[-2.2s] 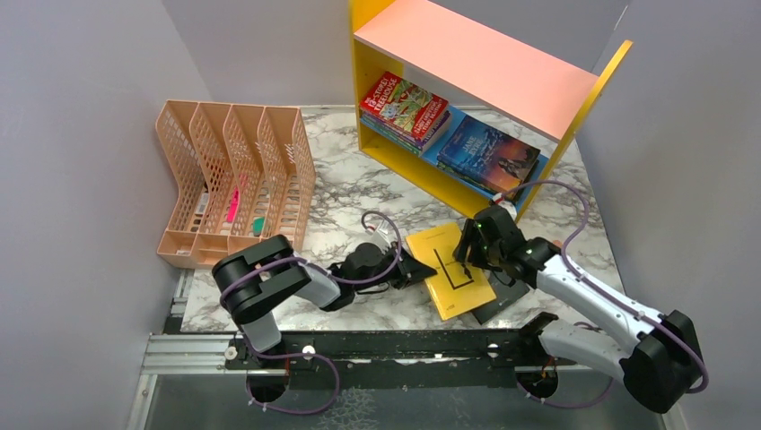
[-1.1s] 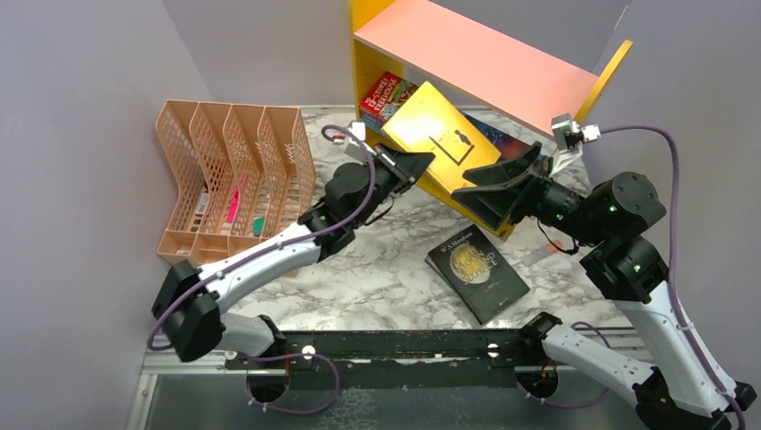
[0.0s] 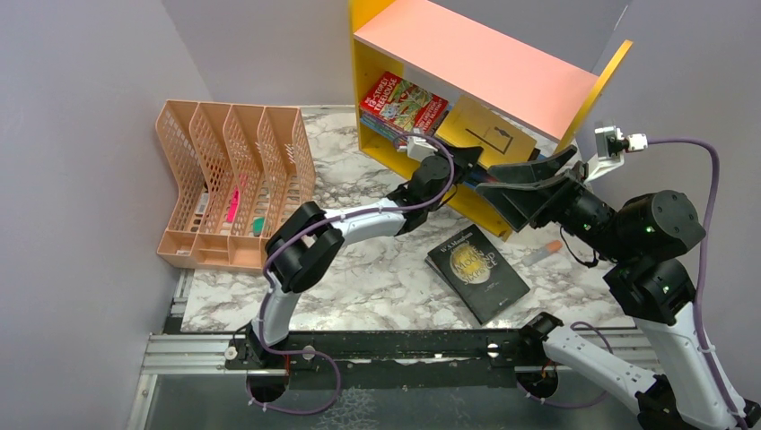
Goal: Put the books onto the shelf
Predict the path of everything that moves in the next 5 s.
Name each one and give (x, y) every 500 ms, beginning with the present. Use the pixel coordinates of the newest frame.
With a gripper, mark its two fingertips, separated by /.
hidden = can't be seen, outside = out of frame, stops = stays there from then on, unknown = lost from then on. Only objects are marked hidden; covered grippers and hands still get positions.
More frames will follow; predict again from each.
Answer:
yellow book: (485, 137) (487, 144) (487, 150) stops
robot's left gripper: (478, 149)/(479, 148) (480, 158)/(481, 157) (477, 164)/(480, 159) (478, 164)/(492, 144) (464, 172)/(489, 154) (438, 178)/(467, 169) (367, 176)/(396, 170) (348, 215)/(376, 208) (350, 222)/(377, 214) (351, 224)/(377, 216) (351, 228)/(378, 220)
robot's right gripper: (477, 183)/(488, 166) (475, 184)/(487, 168) (472, 184)/(485, 170) (475, 184)/(488, 171) (480, 184)/(495, 172) (476, 189)/(494, 186) (438, 203)/(454, 201) (432, 187)/(452, 186) (440, 174)/(464, 173) (447, 172)/(470, 172) (442, 188)/(470, 185)

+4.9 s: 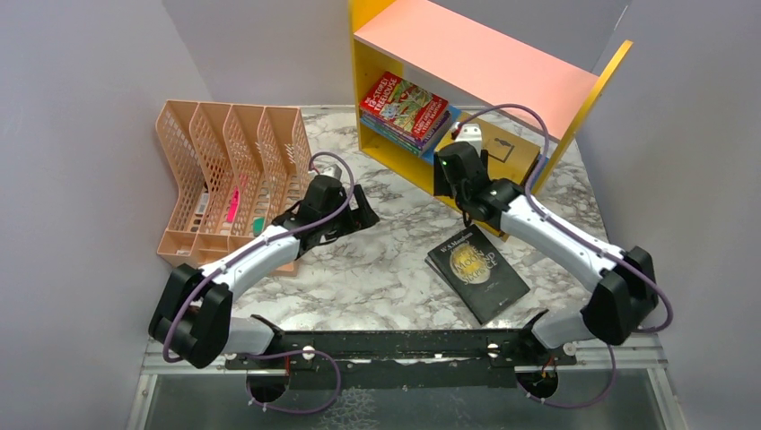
black book with gold moon: (478, 273) (478, 273) (478, 273) (478, 273) (477, 274) (474, 279) (471, 283) (470, 285) (470, 285) (456, 287) (426, 243)
robot's left gripper: (351, 227)/(378, 218) (385, 253)/(411, 248) (417, 270)/(442, 266) (420, 254)/(443, 249) (426, 262)/(447, 255) (430, 265)/(450, 256) (433, 277)/(447, 268) (429, 274)/(440, 268) (430, 275)/(440, 267) (432, 267)/(436, 264) (416, 221)/(418, 220)
robot's right gripper: (442, 179)/(469, 178) (455, 247)/(481, 246) (459, 256)/(487, 262) (465, 253)/(497, 262) (463, 235)/(496, 244) (463, 235)/(496, 244) (448, 246)/(476, 254) (444, 251)/(472, 260) (455, 248)/(486, 256) (449, 259)/(476, 265) (436, 238)/(463, 243)

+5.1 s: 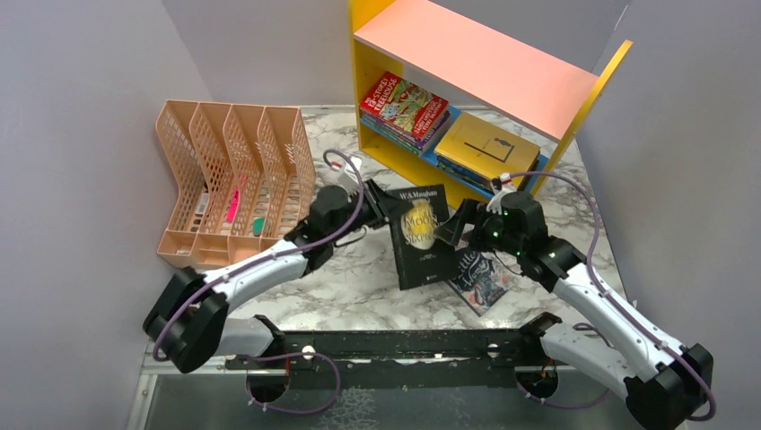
black book with gold moon: (422, 236) (410, 207) (397, 177) (394, 163) (390, 148) (388, 74) (424, 33) (414, 29) (412, 35) stops
robot's left gripper: (411, 208)/(414, 207) (388, 159)/(389, 157) (381, 138)/(382, 135) (373, 170)/(374, 169) (371, 159)/(371, 159) (373, 73)/(373, 72) (409, 37)/(409, 35) (403, 33)/(404, 29) (392, 38)/(404, 21) (379, 57)/(410, 41) (355, 42)/(380, 32)
robot's right gripper: (436, 232)/(461, 237) (425, 219)/(438, 222) (426, 209)/(426, 209) (423, 195)/(422, 195) (433, 179)/(437, 178) (472, 178)/(482, 171) (467, 189)/(478, 184) (466, 193)/(478, 188) (466, 194)/(477, 189) stops

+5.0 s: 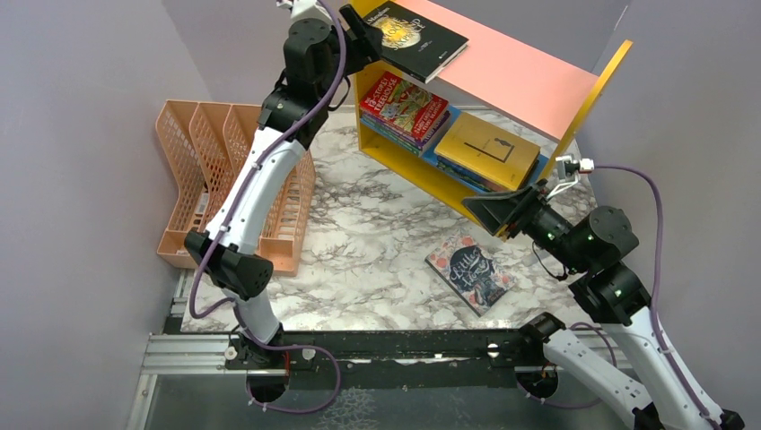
robot's left gripper: (355, 42)/(380, 32) (358, 57)/(381, 47) (373, 58)/(388, 50) (380, 53)/(390, 47) (384, 51)/(392, 45) (371, 52)/(395, 42) (385, 59)/(394, 55) (392, 61)/(404, 56) (385, 91)/(404, 86) (393, 213)/(417, 214) (411, 260)/(437, 257)
robot's right gripper: (464, 197)/(476, 194) (460, 198)/(472, 196) (460, 198)/(473, 196) (461, 200)/(474, 198) (461, 199)/(475, 198) (461, 199)/(475, 199) (462, 199)/(475, 199) (462, 199)/(475, 199) (461, 203)/(476, 203) (458, 230)/(480, 231) (458, 247)/(488, 254)

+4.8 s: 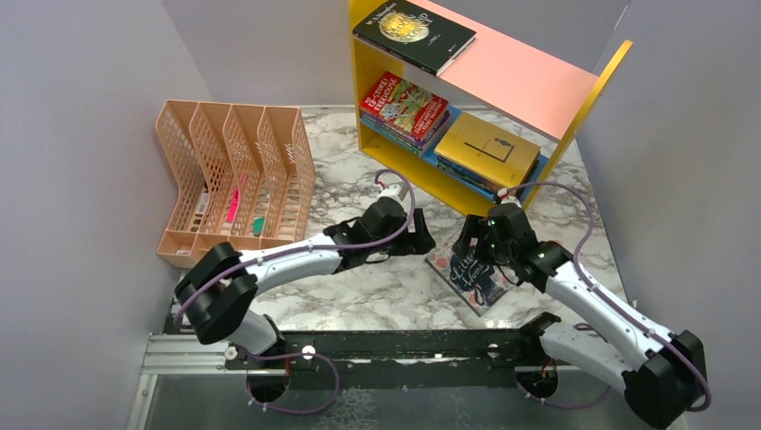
floral Little Women book: (471, 272) (471, 272) (471, 272) (447, 286) (437, 290) (431, 290) (426, 276) (420, 258) (415, 240) (413, 223) (411, 205)
robot's left gripper: (408, 244)/(434, 243) (419, 261)/(444, 256) (418, 264)/(442, 259) (414, 274)/(434, 266) (411, 268)/(424, 263) (410, 269)/(427, 264) (410, 264)/(436, 263) (391, 243)/(412, 246) (395, 247)/(401, 254) (394, 242)/(395, 244) (394, 221)/(395, 223)
robot's right gripper: (455, 247)/(483, 252) (461, 249)/(492, 256) (464, 246)/(494, 256) (446, 272)/(468, 280) (448, 291)/(455, 293) (444, 288)/(455, 292) (449, 275)/(449, 276) (441, 259)/(442, 259) (440, 243)/(440, 243) (438, 231)/(439, 230) (440, 219)/(445, 208)

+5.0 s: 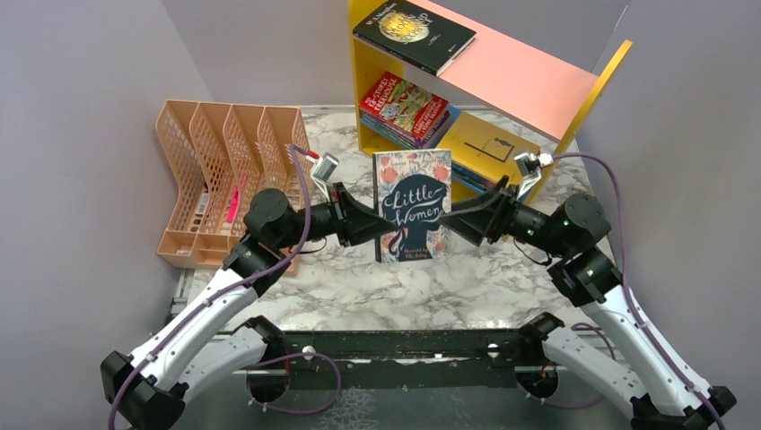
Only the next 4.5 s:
floral Little Women book: (411, 205) (402, 79) (437, 17) (431, 9) (419, 15) (408, 20) stops
robot's left gripper: (394, 220)/(395, 222) (383, 100)/(385, 100) (432, 26)/(435, 24) (421, 24)/(423, 21) (407, 29)/(408, 25) (400, 32)/(405, 17) (385, 35)/(401, 15) (352, 40)/(379, 23) (316, 140)/(350, 134) (253, 180)/(293, 173)
robot's right gripper: (440, 218)/(446, 208) (471, 202)/(480, 186) (473, 204)/(485, 190) (467, 208)/(479, 195) (462, 209)/(474, 198) (461, 210)/(473, 199) (461, 210)/(473, 199) (462, 209)/(476, 200) (486, 202)/(516, 199) (552, 194)/(589, 200)

